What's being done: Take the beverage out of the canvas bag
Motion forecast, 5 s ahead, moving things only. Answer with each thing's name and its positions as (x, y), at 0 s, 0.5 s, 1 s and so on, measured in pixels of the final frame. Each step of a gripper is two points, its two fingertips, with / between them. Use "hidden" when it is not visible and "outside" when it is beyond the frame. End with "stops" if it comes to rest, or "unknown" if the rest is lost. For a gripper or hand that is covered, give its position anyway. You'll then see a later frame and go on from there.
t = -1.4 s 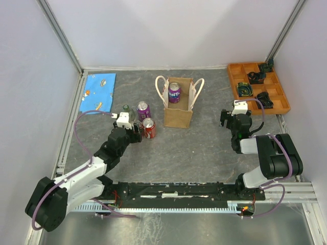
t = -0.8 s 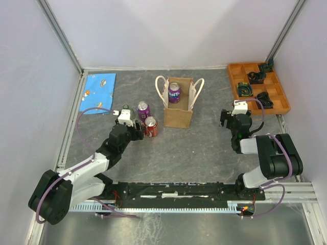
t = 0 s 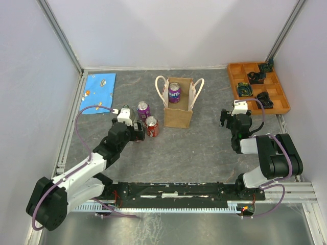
purple soda can: (174, 92) (174, 92) (174, 92) (174, 92) (174, 92) (174, 92) (174, 93) (177, 93) (185, 94) (182, 76) (161, 96)
robot's left gripper: (128, 126)/(144, 128) (132, 92)/(149, 95) (171, 71)/(183, 78) (178, 85)/(190, 91) (172, 81)/(186, 87) (169, 85)/(183, 91) (169, 88)/(183, 94) (173, 90)/(184, 94) (182, 89)/(192, 94) (178, 62)/(190, 69) (148, 89)/(160, 97)

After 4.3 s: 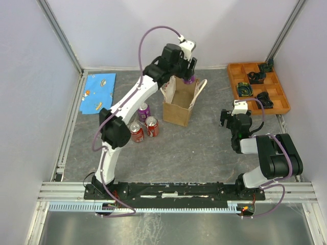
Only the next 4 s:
purple soda can: (189, 73) (166, 82) (151, 129) (150, 139) stops
robot's left gripper: (183, 67)/(194, 73) (158, 74)/(170, 82) (142, 123)/(154, 129) (143, 133)/(154, 138) (147, 135)/(158, 141) (146, 129)/(161, 137) (120, 102)/(140, 104) (85, 105)/(102, 100) (82, 107)/(100, 101)

